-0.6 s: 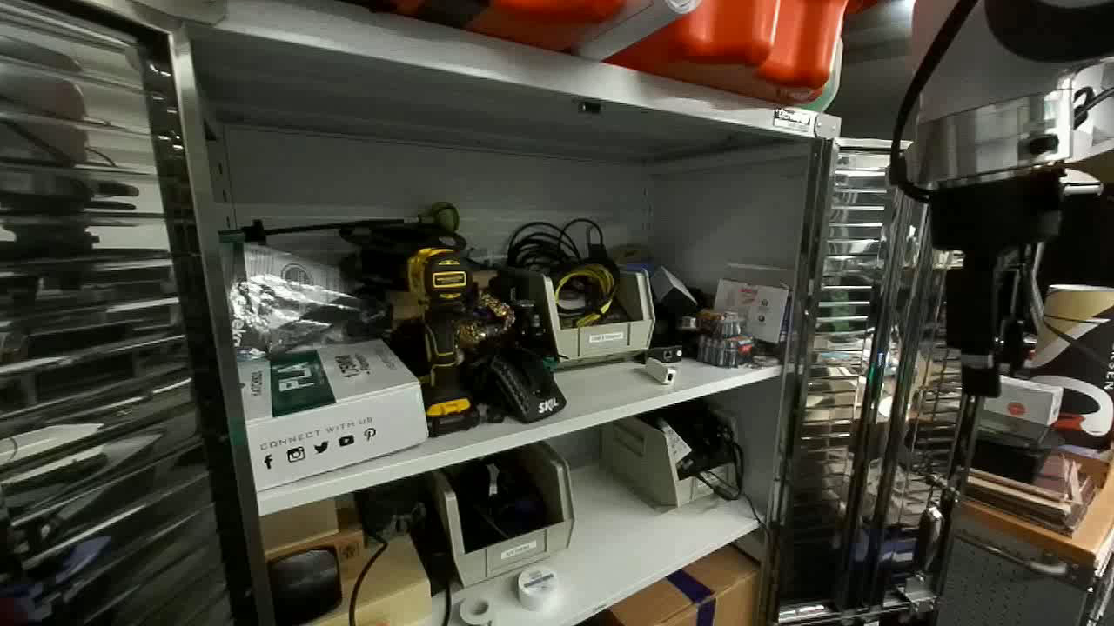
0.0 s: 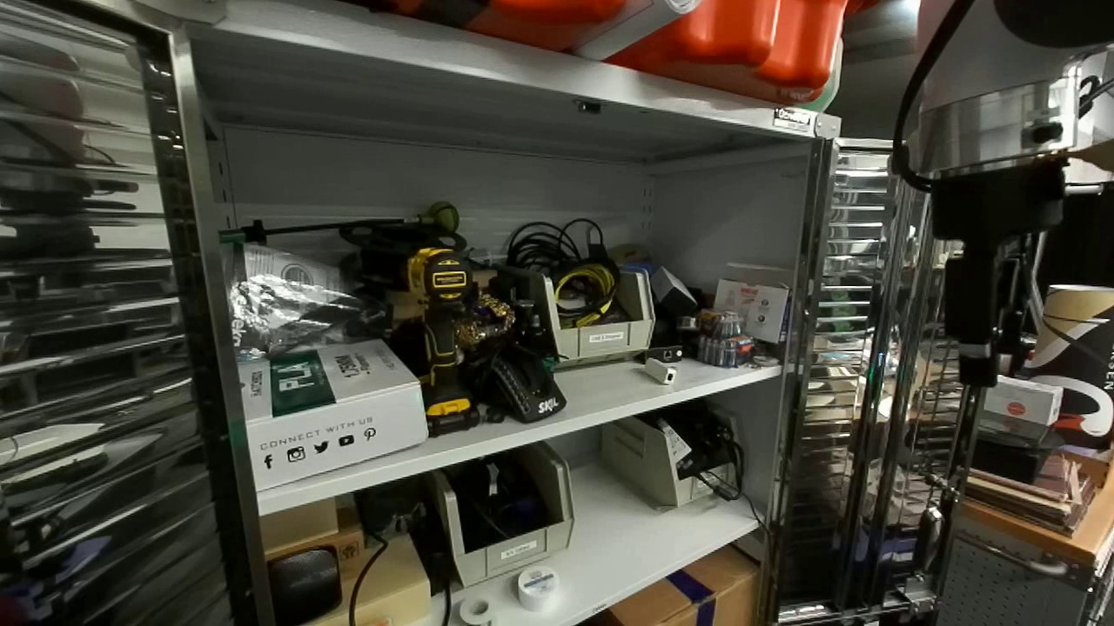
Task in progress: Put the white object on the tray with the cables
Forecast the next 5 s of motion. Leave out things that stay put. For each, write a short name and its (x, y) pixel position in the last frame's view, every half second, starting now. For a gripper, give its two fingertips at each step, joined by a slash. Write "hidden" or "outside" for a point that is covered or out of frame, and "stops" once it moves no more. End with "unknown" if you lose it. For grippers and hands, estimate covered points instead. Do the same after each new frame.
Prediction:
small white adapter: (660, 370) (660, 370) (660, 370) (660, 370) (660, 370) (660, 370) (663, 371) (678, 375) (677, 363) (661, 336) (648, 285)
gripper: (1001, 353)/(978, 383) (965, 392)/(939, 422) (833, 417)/(794, 436) (750, 388)/(704, 396) (706, 372)/(659, 375) (684, 372)/(639, 374) (675, 378)/(654, 380) (686, 384)/(676, 385) (678, 384)/(668, 386) (663, 350)/(653, 349) (648, 290)/(638, 286)

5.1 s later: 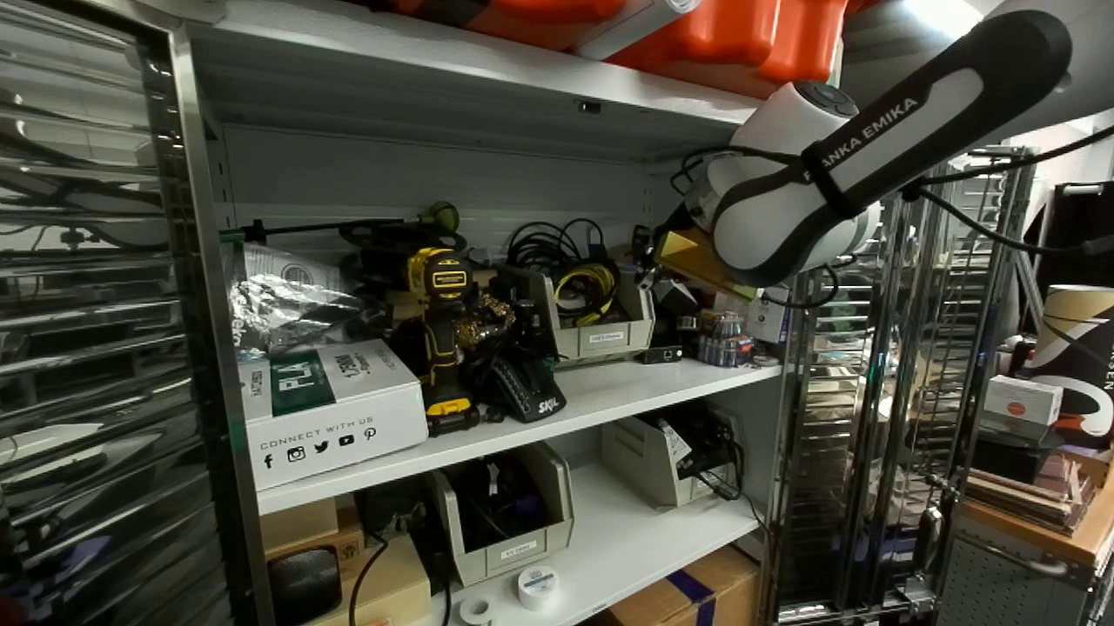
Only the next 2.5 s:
small white adapter: (646, 278) (610, 281) (588, 283) hidden hidden hidden
gripper: (646, 285)/(636, 280) (614, 273)/(605, 268) (600, 280)/(585, 273) (615, 281)/(575, 260) (650, 326)/(600, 305) (785, 341)/(722, 332)

